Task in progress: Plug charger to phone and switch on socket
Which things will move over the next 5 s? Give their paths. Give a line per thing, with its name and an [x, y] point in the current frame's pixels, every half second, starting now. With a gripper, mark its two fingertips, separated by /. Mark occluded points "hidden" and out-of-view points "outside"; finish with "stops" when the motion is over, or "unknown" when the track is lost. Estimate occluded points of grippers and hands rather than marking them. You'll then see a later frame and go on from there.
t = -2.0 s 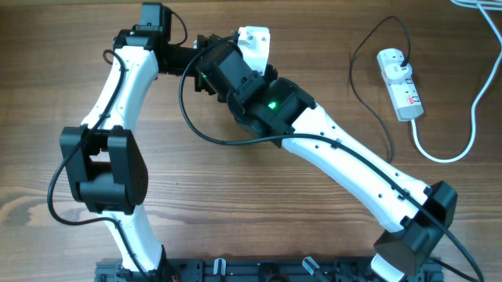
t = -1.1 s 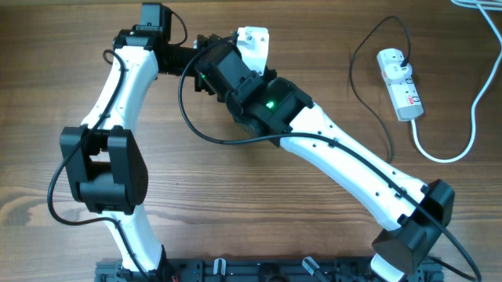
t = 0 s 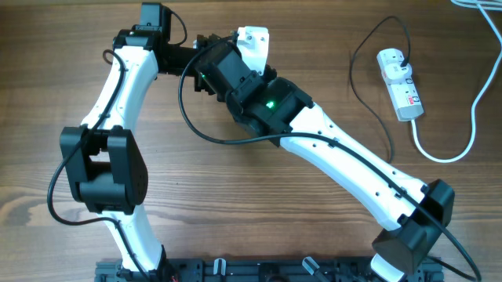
robot's left gripper: [243, 81]/[246, 53] [243, 81]/[246, 53] [242, 82]/[246, 52] [240, 82]/[244, 50] [236, 78]/[238, 47] [237, 74]/[238, 50] [234, 71]/[235, 50] [234, 68]/[234, 51] [234, 68]/[234, 50] [235, 69]/[235, 50] [242, 72]/[243, 53]
robot's right gripper: [242, 68]/[246, 68] [244, 68]/[246, 68] [244, 67]/[246, 67] [246, 65]/[248, 66] [253, 72]/[254, 74] [247, 66]/[248, 68] [248, 61]/[249, 63] [246, 61]/[246, 63] [247, 63]/[247, 65] stops

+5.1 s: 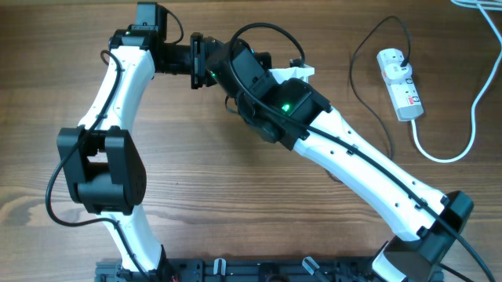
blue-screen Galaxy smartphone: hidden hidden hidden hidden hidden [232, 64] [237, 92] [234, 96] [223, 93] [201, 91] [193, 90]
robot's left gripper: [242, 72]/[243, 53] [242, 71]/[243, 54] [242, 69]/[243, 56] [242, 63]/[242, 62] [242, 63]/[242, 62] [235, 63]/[235, 62] [235, 95]/[235, 95] [261, 114]/[261, 113] [219, 97]/[220, 97] [203, 93]/[204, 93] [193, 92]/[194, 92]
robot's right gripper: [249, 65]/[249, 67] [249, 66]/[250, 68] [249, 66]/[249, 68] [248, 65]/[248, 67] [242, 48]/[249, 81] [270, 50]/[290, 94] [334, 55]/[376, 82] [342, 76]/[389, 88] [334, 88]/[370, 96] [325, 94]/[365, 102] [320, 119]/[355, 124]

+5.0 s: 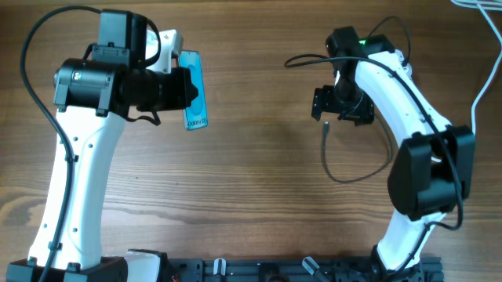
blue-screen Galaxy smartphone: [193, 90] [207, 86] [222, 81] [225, 78] [215, 77] [215, 77] [215, 77] [215, 77] [215, 77] [220, 68] [230, 48]
black charging cable: [369, 108] [369, 108] [369, 108] [369, 108] [369, 108] [369, 108] [369, 108] [369, 108] [369, 108] [363, 108] [355, 106]
robot's left gripper: [193, 92]/[194, 92] [208, 84]/[209, 84] [232, 83]/[232, 82] [218, 78]/[218, 78] [216, 80]/[217, 79] [216, 80]/[217, 79] [216, 80]/[217, 79] [216, 80]/[217, 79] [216, 80]/[217, 79] [218, 76]/[218, 76] [233, 48]/[233, 47]
robot's right gripper: [320, 119]/[355, 124] [314, 120]/[343, 124] [313, 118]/[342, 122] [316, 131]/[334, 133] [317, 133]/[331, 136] [320, 136]/[329, 137] [321, 136]/[328, 137] [322, 136]/[326, 137] [324, 136]/[325, 136] [315, 137]/[316, 137] [310, 128]/[311, 128]

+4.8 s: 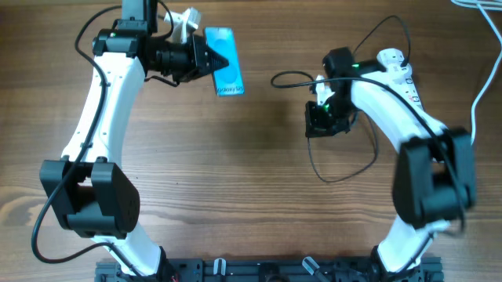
blue-screen Galaxy smartphone: [224, 61] [244, 44] [265, 51] [275, 58] stops
black charging cable: [359, 107] [347, 107] [339, 108] [339, 105] [336, 100] stops
robot's left gripper: [227, 61]/[228, 61] [241, 42]/[241, 42] [270, 56]/[271, 55] [276, 62]/[276, 62] stops
robot's right gripper: [309, 133]/[309, 133] [298, 134]/[298, 133] [280, 143]/[280, 143] [283, 131]/[283, 131] [279, 121]/[279, 121] [278, 120]/[279, 119] [278, 120]/[278, 120] [276, 121]/[276, 121] [275, 120]/[275, 120] stops

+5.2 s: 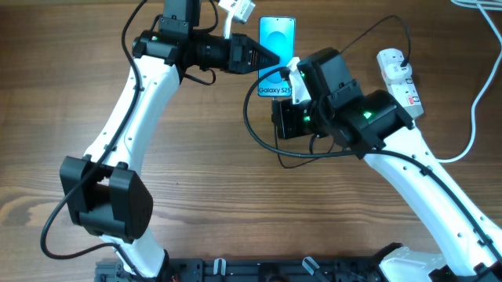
blue-screen Galaxy smartphone: [276, 56] [276, 56] [275, 57] [274, 58] [272, 58] [270, 57] [270, 59] [267, 59] [259, 59] [254, 70] [259, 88]
black charging cable: [334, 99] [334, 98] [333, 98] [333, 99] [332, 98] [332, 98] [332, 99] [331, 99] [331, 99] [329, 101] [330, 108]
robot's left gripper: [277, 60]/[277, 60] [277, 60]/[277, 60] [277, 61]/[277, 61] [275, 63]/[275, 63] [273, 62]/[273, 62] [272, 63]/[272, 63] [272, 66]/[272, 66] [272, 65]/[273, 65] [253, 56]/[253, 56] [258, 76]/[258, 76] [261, 92]/[262, 92]
robot's right gripper: [275, 117]/[275, 117] [274, 117]/[275, 117] [273, 116]/[274, 116] [273, 116]/[273, 116] [270, 114]/[270, 114] [270, 114]/[270, 114] [267, 108]/[273, 106] [271, 112]/[284, 109] [267, 131]/[305, 124] [270, 128]/[310, 122] [280, 120]/[321, 121]

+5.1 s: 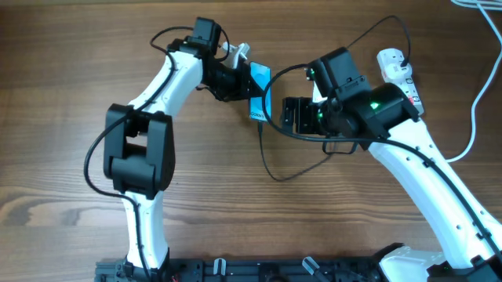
blue-screen Galaxy smartphone: [260, 92] [264, 98] [266, 103] [265, 105] [269, 106] stops
robot's left gripper: [262, 95]/[262, 95] [270, 106]/[270, 106] [268, 106]/[269, 106] [263, 108]/[268, 107] [257, 108]/[266, 106] [244, 109]/[260, 107] [199, 80]/[234, 73] [196, 76]/[232, 70] stops
robot's right gripper: [282, 118]/[324, 120] [283, 117]/[324, 120] [283, 117]/[324, 120] [283, 117]/[324, 120] [284, 119]/[325, 122] [286, 120]/[328, 123] [355, 82]/[395, 97] [438, 58]/[469, 88] [424, 73]/[450, 100] [419, 78]/[445, 104] [415, 81]/[440, 106]

